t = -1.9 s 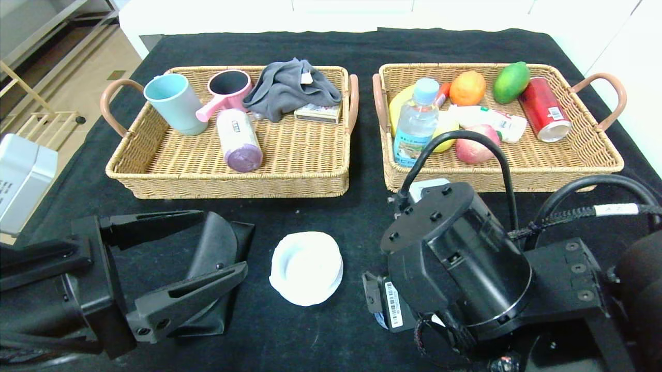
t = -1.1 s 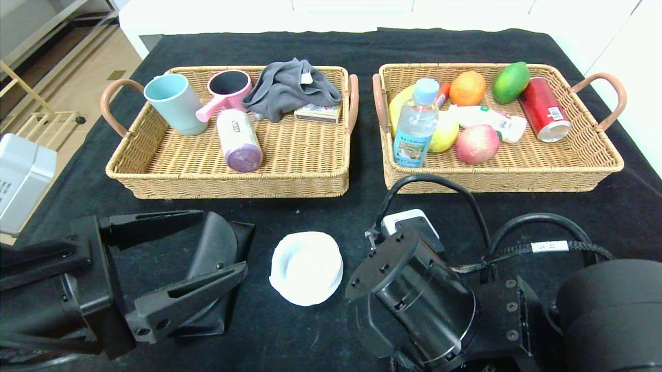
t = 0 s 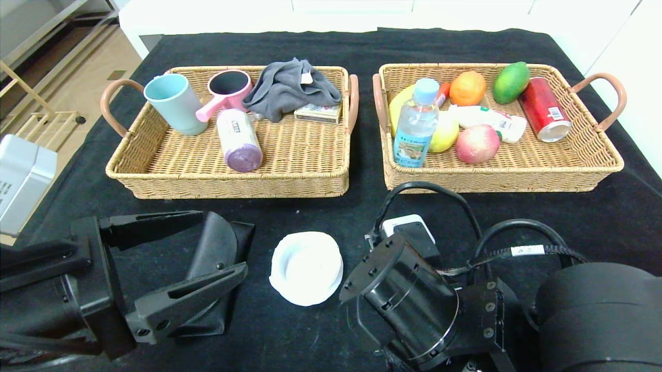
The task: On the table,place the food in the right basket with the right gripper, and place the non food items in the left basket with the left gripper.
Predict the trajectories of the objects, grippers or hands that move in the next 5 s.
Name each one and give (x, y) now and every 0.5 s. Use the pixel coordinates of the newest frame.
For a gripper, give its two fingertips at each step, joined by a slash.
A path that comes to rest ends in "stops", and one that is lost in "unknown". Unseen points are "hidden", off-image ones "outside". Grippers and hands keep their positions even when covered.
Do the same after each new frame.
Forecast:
small bottle with dark cap: hidden hidden hidden hidden hidden (529, 168) (544, 146) (540, 145) stops
robot's right gripper: (375, 299)/(413, 290) (376, 299)/(412, 291) (377, 298)/(413, 290) (415, 252)/(452, 247) (473, 199)/(511, 197) (518, 154)/(556, 154) (533, 129)/(570, 130) (529, 128)/(564, 129) (519, 127)/(568, 128) (503, 134)/(562, 135) (465, 172)/(525, 164)

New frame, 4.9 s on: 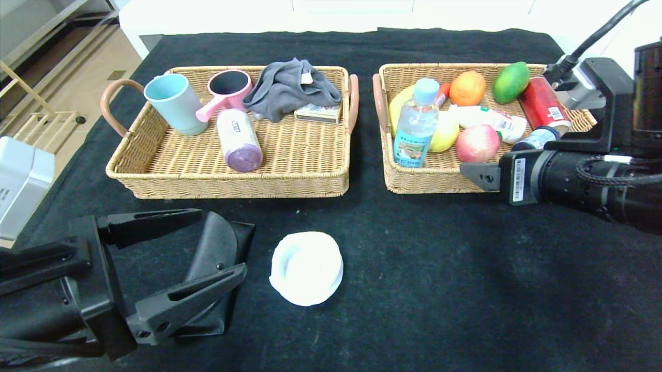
robot's left gripper: (199, 216)/(238, 271) (199, 218)/(240, 270) (207, 227)/(248, 278) (200, 218)/(250, 260) (167, 238)/(223, 273) (152, 249)/(213, 270) (172, 253)/(231, 269) (181, 255)/(238, 270) (185, 257)/(241, 272) (185, 259)/(241, 274) (197, 264)/(232, 274)
robot's right gripper: (468, 165)/(530, 159) (453, 231)/(498, 200) (467, 282)/(496, 230) (481, 277)/(511, 231) (501, 277)/(529, 227) (522, 276)/(547, 221) (534, 275)/(557, 217) (534, 276)/(558, 217) (532, 281)/(556, 220) (528, 290)/(552, 227) (526, 292)/(550, 228)

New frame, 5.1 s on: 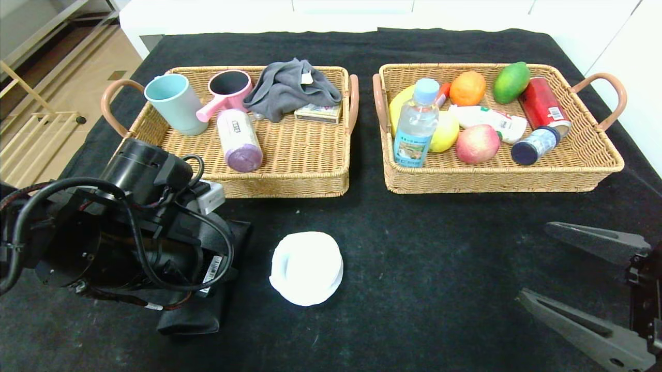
black glasses case: (205, 274) (203, 274) (204, 274) (200, 223) (196, 173) (206, 124) (231, 95) (253, 88) (275, 109) (289, 126) (289, 126)
robot's left gripper: (200, 265)/(229, 273) (204, 268)/(228, 275) (205, 270)/(229, 276) (206, 252)/(229, 258) (192, 198)/(216, 201) (200, 115)/(224, 115) (229, 91)/(251, 90) (247, 81)/(269, 81) (250, 89)/(284, 90) (241, 101)/(288, 103) (225, 146)/(280, 154)

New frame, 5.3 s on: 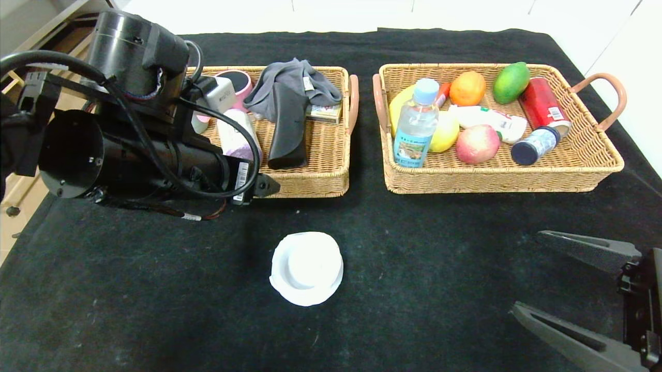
white bowl: (306, 269) (306, 269) (306, 269) (306, 269) (306, 269) (303, 268) (300, 267) (300, 267) (299, 266) (292, 258) (289, 212)
robot's left gripper: (216, 173)/(273, 182) (222, 212)/(280, 225) (235, 231)/(291, 248) (240, 243)/(295, 261) (243, 246)/(297, 265) (257, 252)/(287, 262) (269, 258)/(274, 260) (270, 258)/(275, 260) (270, 254)/(275, 256) (266, 246)/(270, 247) (259, 231)/(263, 232)

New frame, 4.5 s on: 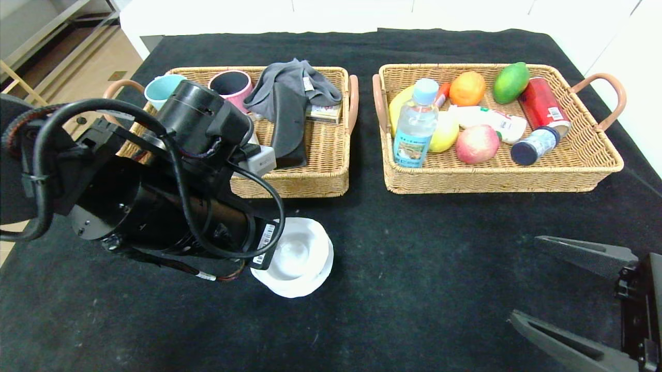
white bowl: (292, 257) (289, 209) (286, 161) (284, 125) (284, 140) (293, 150) stops
robot's left gripper: (266, 246)/(270, 247) (258, 229)/(262, 230) (255, 148)/(259, 147) (254, 122)/(258, 122) (253, 119)/(257, 118) (239, 125)/(273, 119) (228, 133)/(275, 126) (181, 165)/(241, 164) (71, 196)/(147, 197) outside/(36, 223) outside
robot's right gripper: (517, 313)/(539, 242) (516, 312)/(539, 242) (518, 311)/(540, 240) (519, 310)/(541, 239) (519, 311)/(541, 240) (521, 311)/(543, 239) (522, 309)/(544, 238) (525, 304)/(547, 234) (523, 302)/(546, 234) (550, 284)/(583, 224) outside

